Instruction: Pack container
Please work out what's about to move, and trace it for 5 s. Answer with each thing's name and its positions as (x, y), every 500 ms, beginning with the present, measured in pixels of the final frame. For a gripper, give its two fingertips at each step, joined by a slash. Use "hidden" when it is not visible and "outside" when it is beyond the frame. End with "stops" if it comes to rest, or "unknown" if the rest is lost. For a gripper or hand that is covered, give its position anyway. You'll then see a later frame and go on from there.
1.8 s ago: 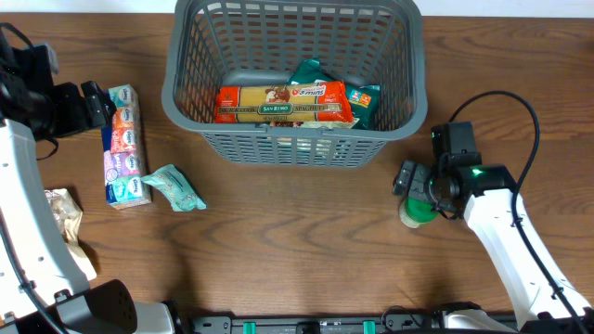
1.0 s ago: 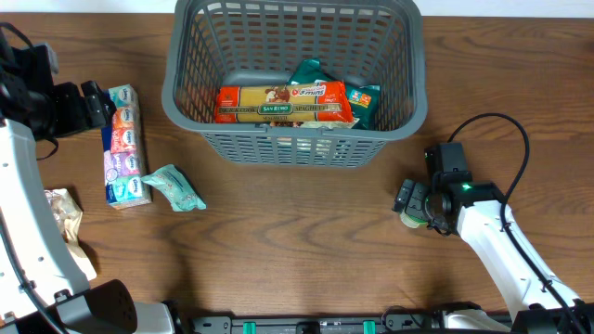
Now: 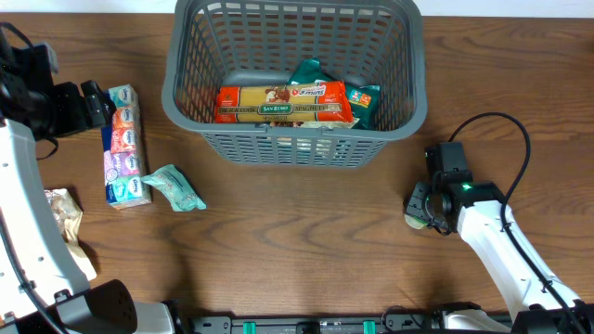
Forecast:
green-lidded jar: (420, 212) (424, 193) (395, 140) (365, 88) (340, 50) (332, 67) stops
multicolour tissue multipack: (125, 147) (125, 147) (125, 147) (125, 147) (125, 147) (125, 147) (125, 147) (125, 147) (125, 147) (125, 147) (105, 109)
left gripper: (98, 89)/(111, 119) (98, 89)/(111, 119) (98, 89)/(111, 118) (98, 88)/(111, 118) (98, 88)/(111, 118) (98, 88)/(111, 118) (99, 93)/(115, 120) (101, 115)/(131, 127) (102, 134)/(145, 134) (104, 144)/(149, 144) (82, 109)/(125, 106)
right gripper: (407, 210)/(432, 222) (411, 189)/(437, 201) (383, 134)/(404, 153) (354, 79)/(372, 104) (329, 40)/(344, 69) (318, 50)/(338, 76) (333, 27)/(356, 50) (413, 52)/(439, 66) (477, 72)/(506, 80) stops

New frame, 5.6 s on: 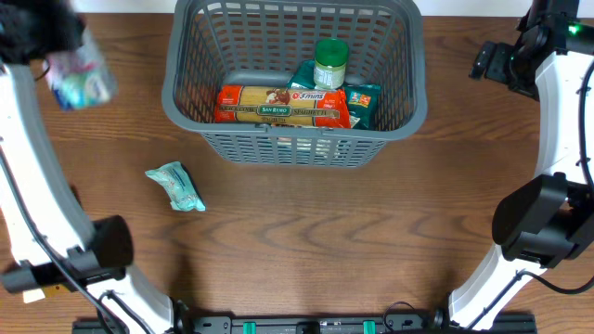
multicolour tissue multipack: (74, 54) (202, 39) (302, 39) (287, 63) (273, 64) stops
left gripper: (48, 54)/(88, 45) (182, 37)/(203, 47) (290, 32)/(295, 59) (275, 45)/(281, 77) (236, 39)/(245, 74) (137, 49)/(153, 81) (102, 75)/(122, 103) (144, 140)/(174, 142) (152, 186)/(193, 164) (156, 193)/(192, 174) (159, 193)/(186, 180)
right gripper: (472, 75)/(502, 83) (469, 77)/(500, 84) (467, 79)/(497, 84) (466, 79)/(497, 85) (466, 80)/(497, 85) (466, 80)/(497, 85) stops

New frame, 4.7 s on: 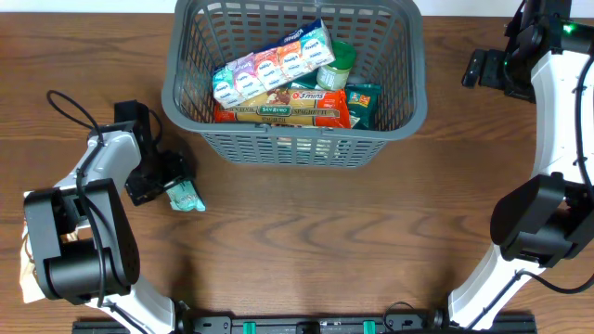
small teal packet: (178, 187) (174, 193) (158, 177) (121, 131) (97, 82) hidden (262, 97) (251, 102) (234, 109) stops
left gripper: (158, 193)/(190, 176) (159, 193)/(183, 183) (145, 177)/(166, 169) (112, 139)/(135, 131) (110, 88)/(133, 89) (199, 66)/(217, 71) (247, 76)/(258, 89) (233, 70)/(241, 92) (195, 39)/(204, 68) (114, 94)/(131, 120) (23, 172)/(48, 190)

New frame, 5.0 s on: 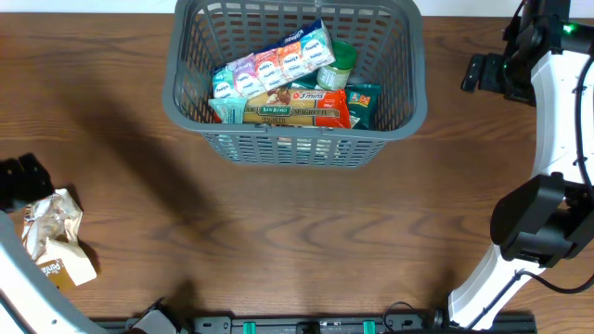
beige and brown pouch: (55, 245) (55, 245) (55, 245) (55, 245) (55, 244) (59, 206) (64, 156) (84, 76) (208, 50) (279, 71) (273, 95)
left gripper: (23, 172)/(48, 190) (26, 189)/(60, 211) (28, 206)/(72, 232) (30, 213)/(72, 234) (35, 221)/(69, 238) (44, 192)/(69, 205) (50, 150)/(72, 161) (70, 84)/(89, 92) (192, 49)/(207, 62) (270, 61)/(280, 83) (260, 71)/(270, 97)

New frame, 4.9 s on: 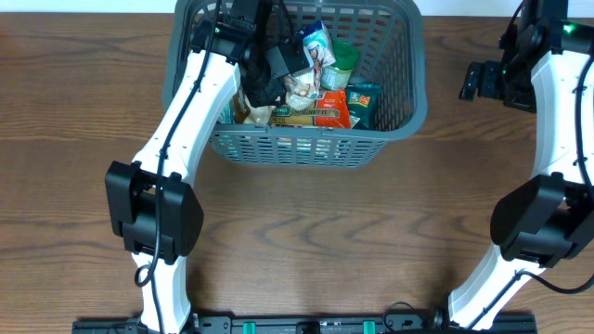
beige and brown pouch: (276, 93) (262, 103) (262, 109) (263, 114) stops
left gripper: (267, 80)/(278, 103) (230, 37)/(239, 74) (171, 92)/(217, 112) (111, 147)/(194, 150) (134, 165)/(208, 183) (137, 166)/(210, 185) stops
right gripper: (462, 97)/(493, 99) (464, 54)/(488, 56) (480, 65)/(494, 89) (496, 76)/(499, 122) (435, 169)/(439, 210) (421, 208)/(426, 245) (419, 210)/(435, 240) (411, 181)/(478, 175) (409, 186)/(474, 180) stops

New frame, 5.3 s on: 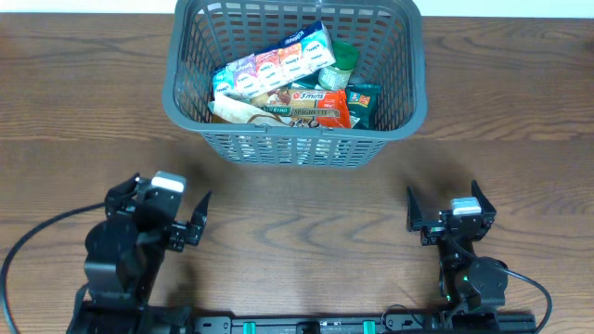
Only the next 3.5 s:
left gripper: (138, 173)/(210, 191) (135, 175)/(207, 179) (134, 184)/(202, 179) (145, 186)/(211, 185) (154, 184)/(219, 189) stops

